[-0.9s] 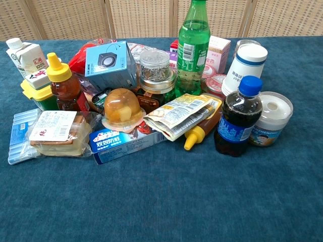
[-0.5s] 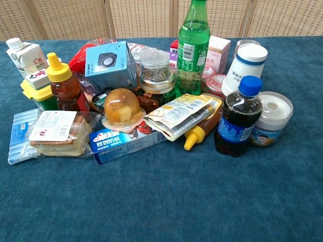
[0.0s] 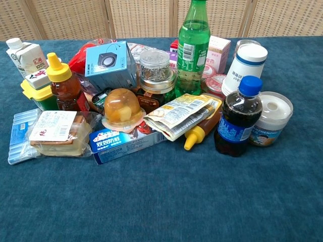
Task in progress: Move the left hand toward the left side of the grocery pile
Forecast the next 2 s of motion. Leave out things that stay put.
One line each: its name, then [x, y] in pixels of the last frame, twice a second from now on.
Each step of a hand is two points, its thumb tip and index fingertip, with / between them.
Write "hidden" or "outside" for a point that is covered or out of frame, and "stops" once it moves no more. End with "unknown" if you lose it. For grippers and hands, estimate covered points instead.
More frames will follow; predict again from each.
white juice carton: [31, 65] [31, 65] [31, 65] [28, 55] [24, 41]
left robot hand: outside outside outside [17, 51]/[34, 31] [7, 33]/[24, 12]

